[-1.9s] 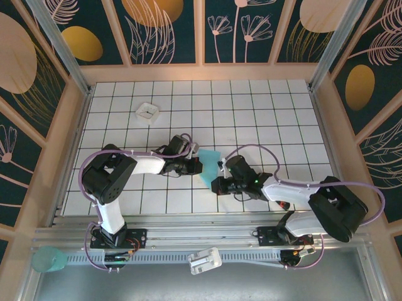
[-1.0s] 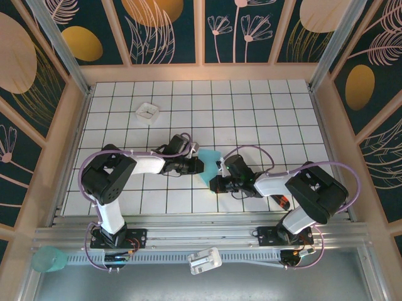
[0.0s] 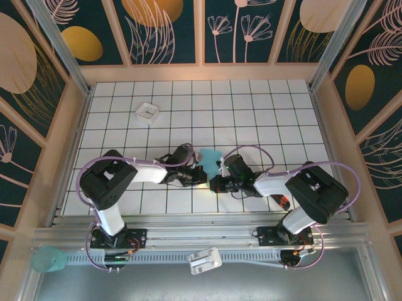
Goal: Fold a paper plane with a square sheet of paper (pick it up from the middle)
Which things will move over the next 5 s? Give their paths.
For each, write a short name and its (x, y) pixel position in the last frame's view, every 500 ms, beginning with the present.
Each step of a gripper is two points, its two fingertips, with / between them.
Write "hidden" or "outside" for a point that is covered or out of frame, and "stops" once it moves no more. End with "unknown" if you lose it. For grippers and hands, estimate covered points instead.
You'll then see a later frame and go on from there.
robot's left gripper: (206, 181)/(207, 181) (206, 180)/(206, 180) (205, 177)/(205, 177) (201, 172)/(201, 172) (195, 165)/(196, 165) (184, 161)/(188, 160) (193, 168)/(198, 167) (197, 172)/(203, 170) stops
robot's right gripper: (210, 187)/(210, 187) (211, 187)/(211, 187) (211, 187)/(211, 187) (211, 186)/(211, 186) (211, 186)/(211, 186) (215, 190)/(215, 190) (218, 176)/(219, 176) stops

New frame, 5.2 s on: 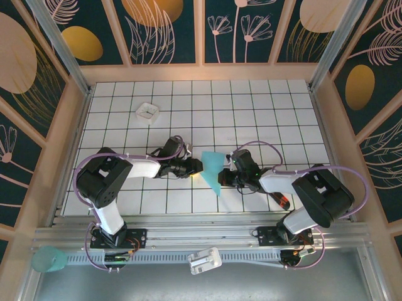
turquoise folded paper: (212, 170) (212, 170) (211, 169) (205, 169) (203, 168) (203, 168) (203, 168) (201, 169) (201, 169) (201, 172) (201, 174)
robot's left gripper: (198, 172)/(203, 170) (199, 171)/(201, 171) (199, 169)/(199, 169) (194, 169)/(195, 169) (194, 168)/(194, 168) (194, 168)/(194, 168) (194, 168)/(195, 168) (194, 168)/(195, 168) (194, 168)/(195, 168) (193, 168)/(195, 166) (191, 166)/(195, 163)
robot's right gripper: (219, 179)/(219, 179) (219, 179)/(219, 179) (219, 177)/(220, 177) (203, 176)/(210, 174) (198, 177)/(208, 174) (198, 179)/(208, 175) (202, 179)/(209, 176) (203, 178)/(208, 176) (205, 177)/(207, 177) (207, 178)/(207, 178) (208, 181)/(208, 181)

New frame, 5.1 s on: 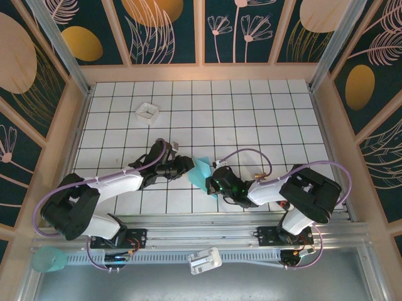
robot's left gripper: (190, 168)/(194, 165) (192, 168)/(196, 166) (193, 172)/(198, 168) (193, 172)/(198, 169) (193, 174)/(198, 170) (192, 178)/(197, 175) (192, 178)/(197, 175) (192, 178)/(197, 175) (192, 178)/(197, 175) (192, 177)/(197, 174) (192, 169)/(197, 167)

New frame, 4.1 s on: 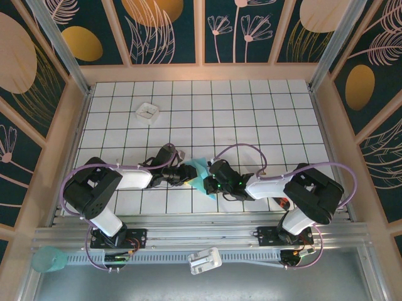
robot's left gripper: (192, 178)/(197, 175) (192, 175)/(197, 173) (191, 169)/(197, 167) (189, 164)/(196, 161) (189, 167)/(195, 164) (189, 166)/(195, 164) (189, 166)/(195, 164) (190, 165)/(196, 162) (187, 162)/(193, 160) (198, 167)/(200, 166) (198, 171)/(200, 170)

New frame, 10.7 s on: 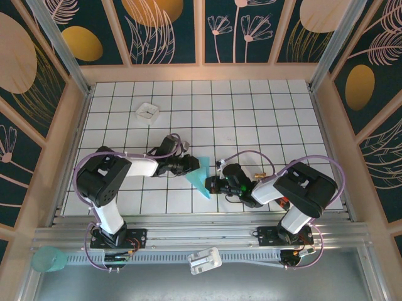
robot's right gripper: (205, 182)/(205, 182) (205, 182)/(206, 182) (205, 183)/(208, 183) (206, 186)/(210, 186) (205, 186)/(209, 186) (205, 185)/(206, 184) (207, 186)/(208, 186) (207, 188)/(209, 188) (205, 190)/(208, 190) (205, 192)/(207, 192) (207, 194)/(208, 194)

